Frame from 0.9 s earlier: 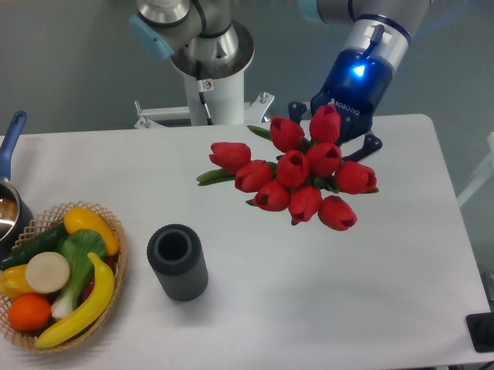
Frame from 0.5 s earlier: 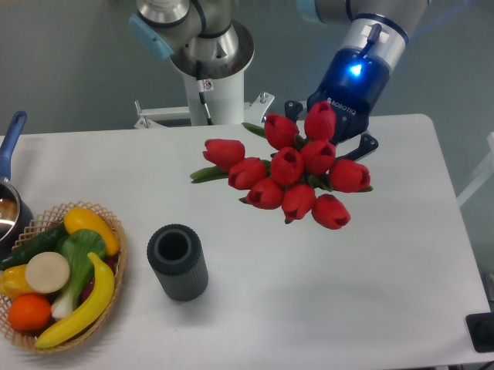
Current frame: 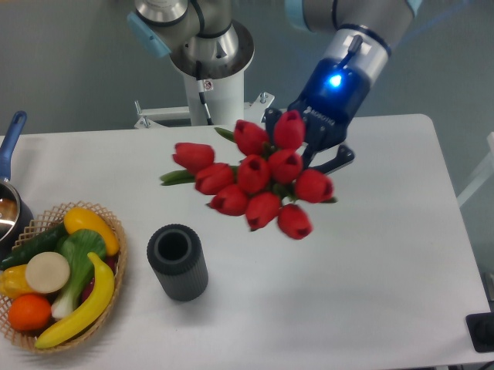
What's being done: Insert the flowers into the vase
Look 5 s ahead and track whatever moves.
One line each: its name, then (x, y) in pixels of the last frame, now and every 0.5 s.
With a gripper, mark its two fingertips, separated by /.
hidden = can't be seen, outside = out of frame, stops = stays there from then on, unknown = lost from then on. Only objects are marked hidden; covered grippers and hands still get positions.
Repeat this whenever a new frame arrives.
red tulip bouquet: (253, 176) (193, 179) (151, 172) (126, 184) (126, 188) (129, 199) (132, 209) (135, 214) (138, 219) (140, 223) (143, 228)
gripper: (281, 195)/(273, 190) (228, 208)/(220, 202) (177, 210)/(171, 203) (154, 222)/(149, 215) (151, 225)/(146, 217) (152, 237)/(148, 229) (153, 239)/(149, 231) (154, 240)/(149, 232) (157, 245)/(153, 237) (159, 249)/(154, 240) (161, 250)/(156, 242)

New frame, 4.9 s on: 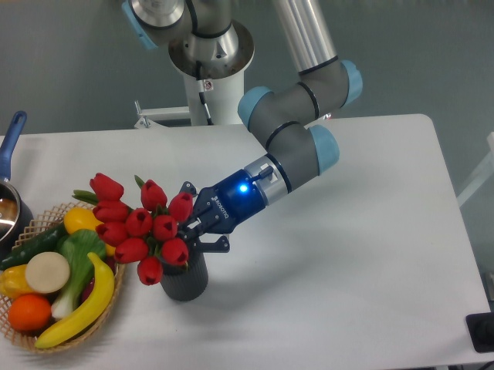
red tulip bouquet: (143, 227) (144, 230) (145, 234) (145, 234) (144, 233) (142, 236) (134, 248) (137, 244) (143, 241) stops
gripper: (160, 249)/(156, 241) (163, 253)/(158, 244) (164, 255)/(159, 246) (165, 255)/(159, 246) (164, 254)/(159, 245) (164, 252)/(158, 244) (165, 255)/(157, 241) (170, 259)/(156, 236) (191, 264)/(166, 224) (213, 251)/(183, 213) (291, 205)/(250, 180)

